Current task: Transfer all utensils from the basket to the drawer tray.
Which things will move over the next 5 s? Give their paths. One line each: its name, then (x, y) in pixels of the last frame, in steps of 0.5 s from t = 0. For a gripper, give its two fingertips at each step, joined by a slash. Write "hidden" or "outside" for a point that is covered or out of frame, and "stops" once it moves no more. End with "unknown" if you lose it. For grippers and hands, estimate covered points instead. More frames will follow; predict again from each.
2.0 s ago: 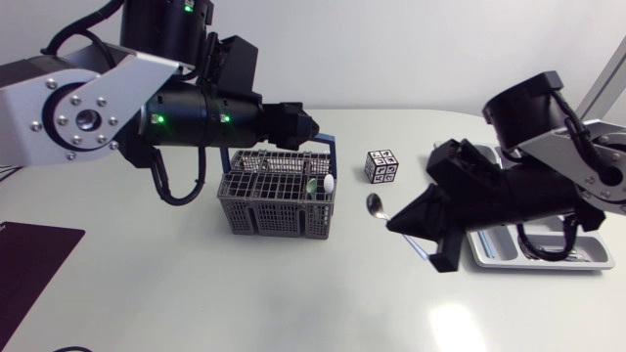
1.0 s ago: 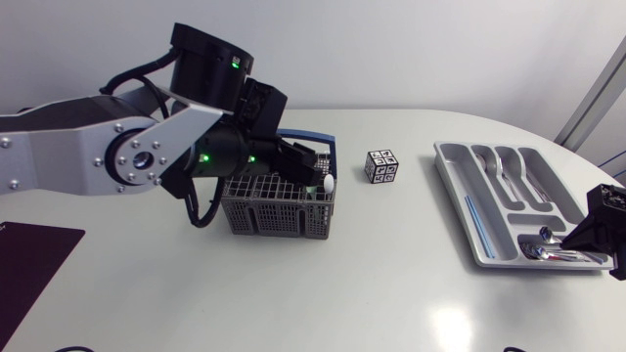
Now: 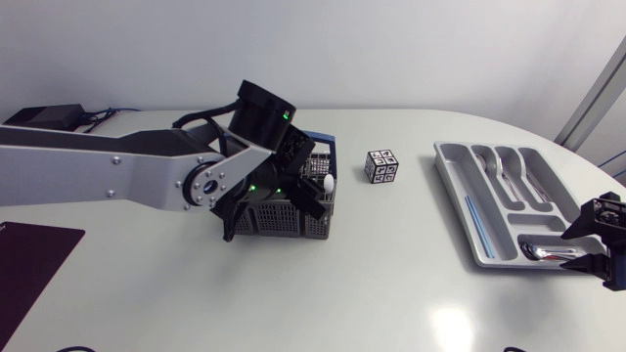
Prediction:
robot's left gripper: (300, 172)/(321, 188) (304, 173)/(322, 189) (306, 177)/(313, 182) (306, 177)/(309, 179) (298, 159)/(301, 161) (300, 162)/(308, 170) (305, 169)/(311, 179) (303, 168)/(313, 184) (305, 166)/(313, 185) (310, 167)/(318, 185) (311, 175)/(316, 185)
robot's right gripper: (559, 271)/(560, 241) (538, 271)/(541, 229) (522, 276)/(526, 232) (501, 285)/(503, 237) (481, 289)/(483, 239) (468, 299)/(470, 248) (462, 302)/(464, 251) (460, 307)/(462, 256) (459, 305)/(461, 254) (454, 304)/(457, 254) (442, 300)/(445, 251)

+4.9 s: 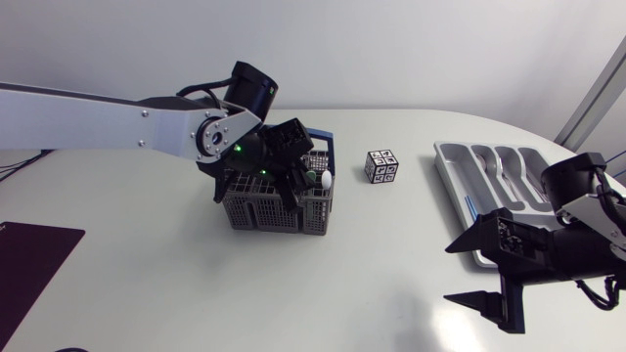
green plastic spoon: (309, 195) (309, 195) (309, 194) (308, 186) (306, 179) (304, 174) (307, 178) (319, 188) (333, 199) (349, 208) (369, 215)
robot's left gripper: (311, 173)/(316, 185) (312, 179)/(313, 183) (311, 177)/(311, 177) (310, 163)/(310, 163) (305, 150)/(305, 150) (302, 147)/(302, 148) (297, 145)/(297, 146) (311, 153)/(311, 153) (322, 165)/(323, 165) (327, 170)/(327, 170) (323, 169)/(331, 170)
robot's right gripper: (443, 302)/(445, 253) (442, 299)/(444, 250) (442, 301)/(445, 252) (438, 302)/(441, 251) (432, 304)/(436, 252) (422, 291)/(429, 240) (378, 257)/(399, 210) (338, 219)/(366, 183) (323, 206)/(348, 179) (328, 198)/(338, 187) (330, 196)/(331, 195)

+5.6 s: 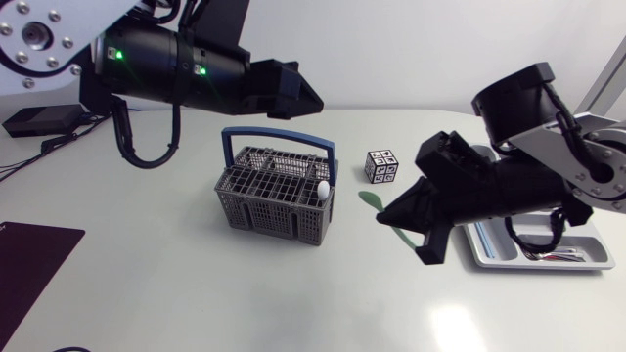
green plastic spoon: (393, 224) (492, 235) (547, 243) (563, 249) (564, 252) (561, 254) stops
white plastic spoon: (321, 204) (321, 204) (321, 204) (321, 204) (321, 204) hidden hidden hidden (314, 191) (313, 185) (312, 177)
robot's left gripper: (296, 105)/(327, 106) (291, 120)/(321, 126) (286, 140)/(314, 154) (288, 157)/(313, 175) (299, 177)/(322, 197) (311, 171)/(333, 185) (322, 181)/(328, 185) (324, 182)/(325, 182) (321, 172)/(322, 172) (316, 158)/(317, 158) (310, 141)/(311, 141)
robot's right gripper: (378, 221)/(378, 221) (483, 224)/(483, 224) (542, 247)/(542, 247) (557, 245)/(557, 244) (556, 264)/(559, 245) (548, 263)/(557, 226) (534, 267)/(543, 228) (524, 265)/(533, 224) (501, 265)/(509, 222) (458, 268)/(466, 222) (424, 273)/(432, 224)

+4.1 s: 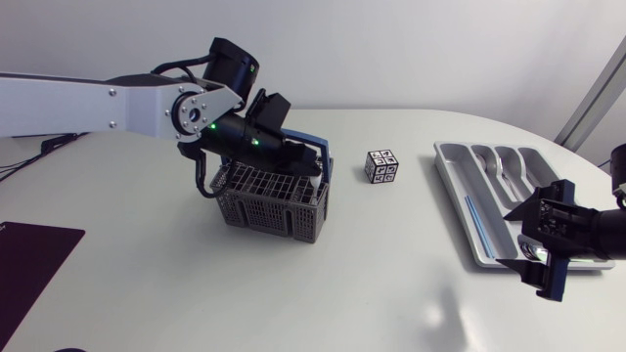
white plastic spoon: (314, 191) (313, 183) (312, 176) (332, 200) (348, 222) (363, 228) (385, 232) (408, 237) (472, 238) (536, 239) (559, 247)
robot's left gripper: (321, 171)/(322, 171) (315, 154)/(316, 154) (308, 141)/(308, 141) (340, 175)/(340, 176) (353, 207)/(354, 208) (354, 209)/(355, 210) (349, 200)/(361, 216) (309, 156)/(341, 182) (262, 140)/(299, 164) (219, 135)/(255, 153) (187, 135)/(223, 150)
robot's right gripper: (495, 265)/(503, 221) (451, 269)/(459, 223) (418, 270)/(428, 221) (369, 260)/(382, 208) (346, 259)/(356, 215) (343, 242)/(345, 233) (344, 246)/(344, 245) (405, 245)/(405, 245) (498, 240)/(498, 240) (551, 246)/(551, 246) (561, 248)/(563, 246)

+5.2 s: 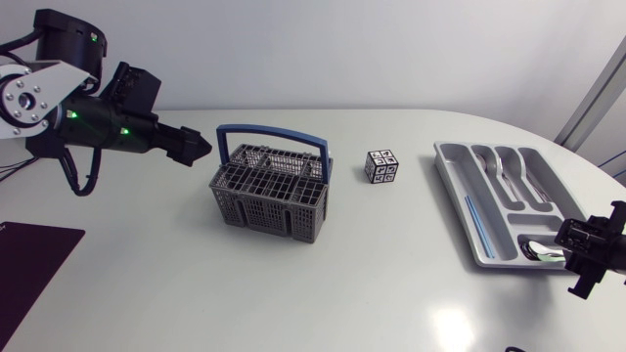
grey cutlery basket with blue handle: (272, 189) (272, 189) (275, 189) (290, 191) (300, 191) stops
robot's left gripper: (177, 135)/(213, 148) (175, 148)/(208, 159) (186, 168)/(217, 178) (205, 183)/(234, 197) (216, 182)/(245, 198) (213, 179)/(242, 195) (175, 162)/(210, 177) (141, 154)/(182, 173) (121, 168)/(165, 184) (102, 174)/(151, 188) (83, 194)/(137, 204)
robot's right gripper: (563, 255)/(571, 239) (535, 251)/(557, 217) (433, 238)/(455, 204) (374, 221)/(398, 195) (359, 213)/(384, 190) (357, 215)/(382, 190) (377, 212)/(407, 185) (432, 185)/(476, 160) (482, 190)/(538, 172) (497, 205)/(558, 191) (494, 214)/(554, 209)

